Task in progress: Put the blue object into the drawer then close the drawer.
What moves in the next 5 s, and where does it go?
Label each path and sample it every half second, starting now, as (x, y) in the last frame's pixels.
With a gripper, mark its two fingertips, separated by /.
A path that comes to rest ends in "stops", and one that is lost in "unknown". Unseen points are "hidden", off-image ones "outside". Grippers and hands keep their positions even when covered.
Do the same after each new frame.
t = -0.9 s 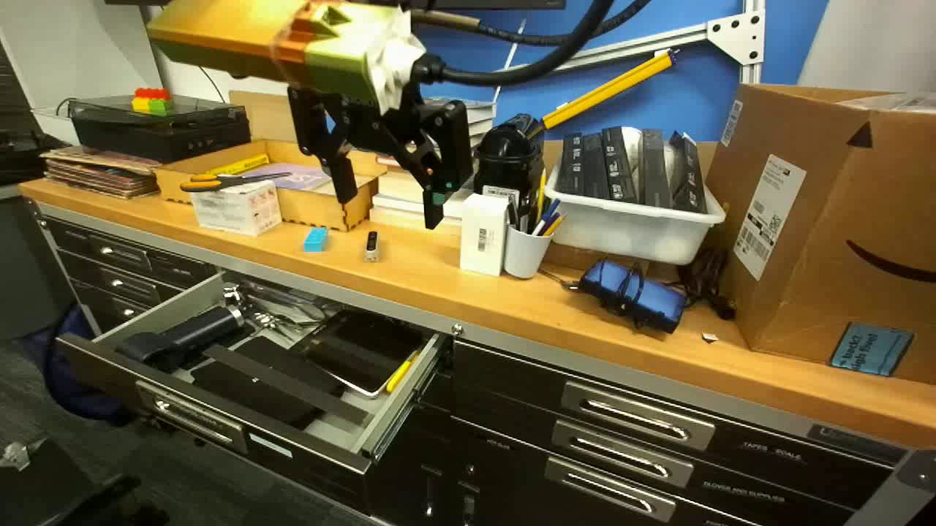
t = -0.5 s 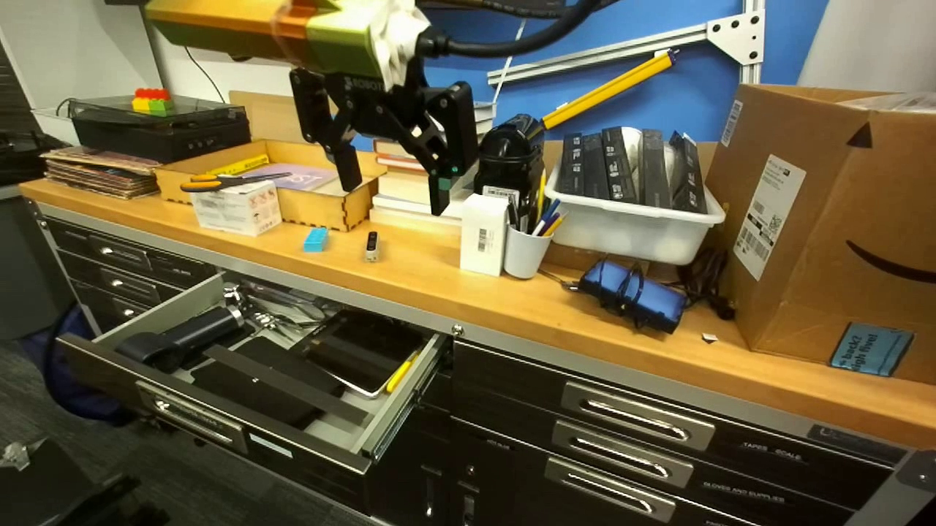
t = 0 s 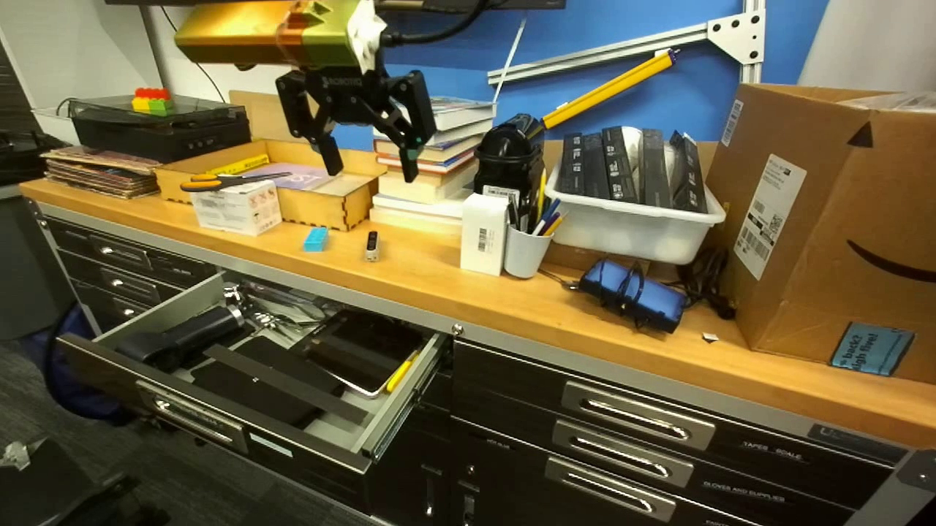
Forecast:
blue toy brick: (316, 240) (316, 240) (320, 240) (324, 241) (328, 241) (325, 244) (330, 253) (325, 311) (282, 381) (295, 397) (295, 397)
gripper: (411, 180)/(341, 175) (318, 188)/(261, 196) (293, 210)/(243, 222) (343, 213)/(301, 227) (355, 234)/(322, 244) (338, 244)/(320, 247) (343, 252)/(324, 254) (340, 312)/(318, 316) (296, 371)/(269, 375) (313, 350)/(256, 355) (298, 401)/(236, 398)

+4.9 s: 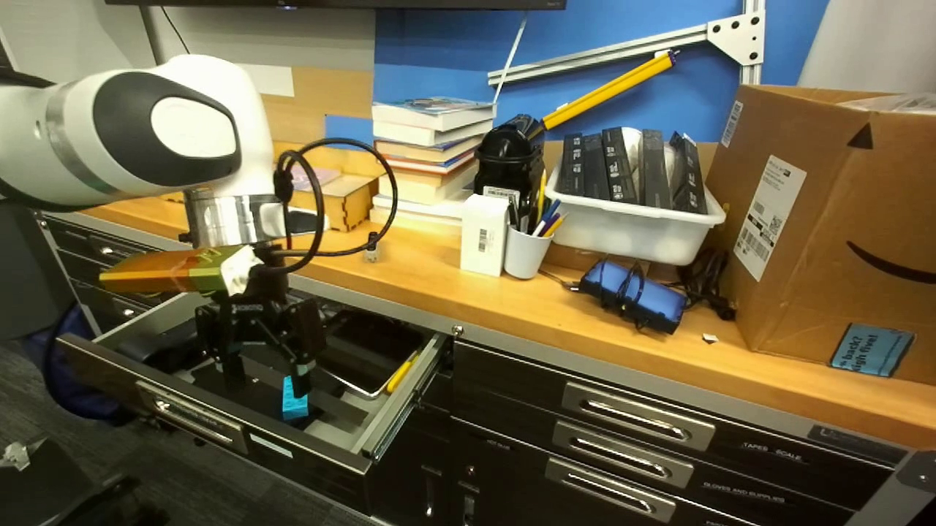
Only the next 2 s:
blue toy brick: (295, 397) (295, 397) (313, 379) (339, 352) (365, 325)
black drawer with silver handle: (260, 374) (260, 374) (278, 359) (304, 337) (330, 314)
gripper: (303, 391)/(241, 390) (281, 435)/(220, 432) (292, 439)/(238, 440) (324, 391)/(287, 394) (361, 343)/(334, 344)

